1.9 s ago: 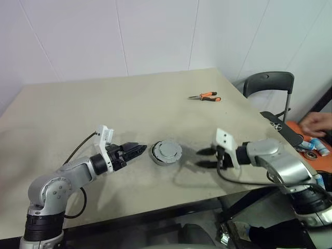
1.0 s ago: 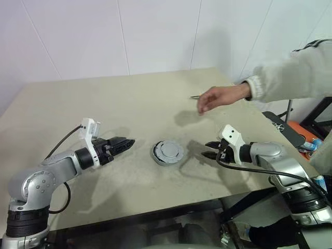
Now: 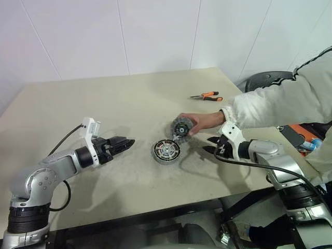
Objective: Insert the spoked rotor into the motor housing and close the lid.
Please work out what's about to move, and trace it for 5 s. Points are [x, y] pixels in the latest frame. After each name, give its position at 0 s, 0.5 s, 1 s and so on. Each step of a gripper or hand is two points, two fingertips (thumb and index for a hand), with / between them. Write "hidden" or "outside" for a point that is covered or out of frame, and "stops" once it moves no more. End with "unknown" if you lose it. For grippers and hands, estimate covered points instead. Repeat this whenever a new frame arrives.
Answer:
round metal motor housing: [167, 153] [167, 152] [166, 152] [164, 152] [162, 152] [160, 152] [159, 152] [159, 153] [160, 153] [163, 156] [165, 156]
round grey motor lid: [182, 129] [181, 135] [181, 136] [178, 135] [176, 135] [174, 135] [172, 134] [170, 131] [162, 140] [164, 151] [168, 151]
orange-handled pliers: [207, 97] [217, 97] [265, 110] [295, 146] hidden hidden hidden hidden hidden hidden hidden
left gripper: [135, 140]/[127, 137] [135, 141]/[127, 139] [136, 142]/[128, 140] [136, 144]/[127, 141] [137, 144]/[129, 141] [139, 145]/[131, 142] [141, 146]/[132, 144] [141, 148]/[132, 145] [141, 149]/[132, 146] [142, 146]/[133, 144] [144, 142]/[135, 140]
right gripper: [202, 147]/[206, 139] [197, 145]/[202, 138] [193, 135]/[197, 136] [190, 140]/[193, 145] [184, 138]/[187, 143] [179, 137]/[181, 141] [175, 135]/[176, 138] [174, 136]/[175, 136] [166, 142]/[167, 138] [170, 153]/[167, 144] [178, 155]/[178, 144]
human hand: [189, 134]/[178, 117] [210, 102]/[207, 93] [263, 111]/[261, 106] [288, 142]/[284, 136] outside outside outside outside outside outside outside

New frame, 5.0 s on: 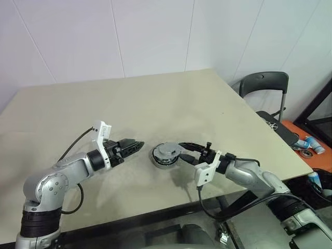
left gripper: [144, 142]/[135, 140] [144, 143]/[134, 140] [143, 138]/[134, 136] [137, 138]/[129, 135] [136, 141]/[128, 138] [136, 143]/[128, 140] [137, 145]/[129, 142] [135, 148]/[127, 145] stops
right gripper: [178, 155]/[178, 144] [193, 171]/[194, 159] [167, 155]/[175, 136] [170, 158]/[179, 141] [168, 160]/[178, 145] [164, 158]/[172, 144] [162, 156]/[171, 144] [162, 157]/[171, 144] [162, 158]/[171, 144] [161, 158]/[169, 144] [158, 157]/[167, 144]

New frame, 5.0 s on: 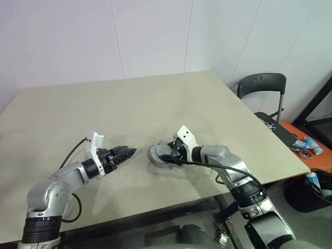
round metal motor housing: [162, 156] [163, 157] [165, 158] [167, 158] [170, 159] stops
round grey motor lid: [163, 153] [164, 154] [166, 155] [167, 155] [170, 156] stops
left gripper: [136, 149]/[128, 146] [136, 149]/[129, 147] [138, 148]/[129, 146] [147, 148]/[139, 145] [168, 148]/[160, 145] [171, 146]/[164, 143] [174, 153]/[166, 150] [174, 154]/[168, 151] [176, 153]/[169, 149] [176, 151]/[169, 149] [173, 153]/[167, 150]
right gripper: [158, 157]/[167, 144] [159, 158]/[167, 145] [161, 160]/[168, 146] [163, 161]/[169, 147] [166, 161]/[173, 147] [167, 161]/[173, 147] [167, 161]/[173, 148] [168, 163]/[174, 149] [171, 166]/[178, 149] [168, 162]/[177, 150] [174, 151]/[182, 143]

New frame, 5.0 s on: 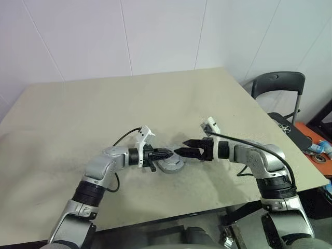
round metal motor housing: [171, 161] [172, 159] [169, 159] [169, 158] [166, 156] [163, 151] [158, 140] [156, 135] [154, 134] stops
round grey motor lid: [171, 158] [172, 156] [170, 156] [169, 155] [166, 154] [163, 147] [158, 136] [155, 132] [154, 130] stops
left gripper: [173, 153]/[167, 150] [166, 150]/[160, 147] [164, 151]/[158, 148] [162, 151]/[157, 149] [158, 149]/[153, 147] [139, 132]/[133, 132] [121, 120]/[117, 124] [129, 125]/[125, 129] [139, 123]/[135, 128] [149, 121]/[145, 126] [147, 121]/[144, 126]
right gripper: [174, 151]/[182, 143] [186, 160]/[190, 160] [168, 159]/[174, 162] [164, 153]/[171, 158] [164, 148]/[170, 154] [163, 141]/[169, 149] [158, 129]/[163, 139] [156, 125]/[161, 134] [153, 123]/[159, 132] stops

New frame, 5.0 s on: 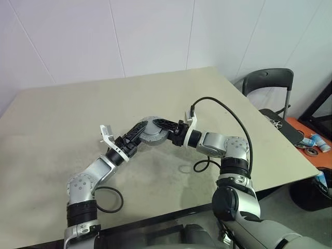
round metal motor housing: [153, 132] [153, 132] [153, 132] [153, 131] [151, 127] [139, 123] [96, 125] [90, 141] [84, 145] stops
round grey motor lid: [153, 129] [152, 130] [153, 130] [154, 129] [152, 126] [139, 122] [96, 123] [89, 139] [82, 143] stops
left gripper: [147, 121]/[144, 126] [150, 125]/[146, 130] [151, 125]/[146, 130] [151, 122]/[146, 129] [149, 119]/[144, 127] [136, 116]/[133, 124] [94, 116]/[92, 124] [91, 133]/[88, 139] [78, 141]/[74, 146] [42, 136]/[36, 137] [93, 109]/[78, 102]
right gripper: [153, 121]/[158, 130] [152, 121]/[157, 130] [151, 121]/[157, 131] [155, 116]/[159, 126] [161, 108]/[164, 120] [176, 95]/[176, 109] [164, 108]/[167, 120] [162, 112]/[165, 123] [162, 114]/[166, 126] [159, 117]/[163, 126] [160, 126]/[164, 126]

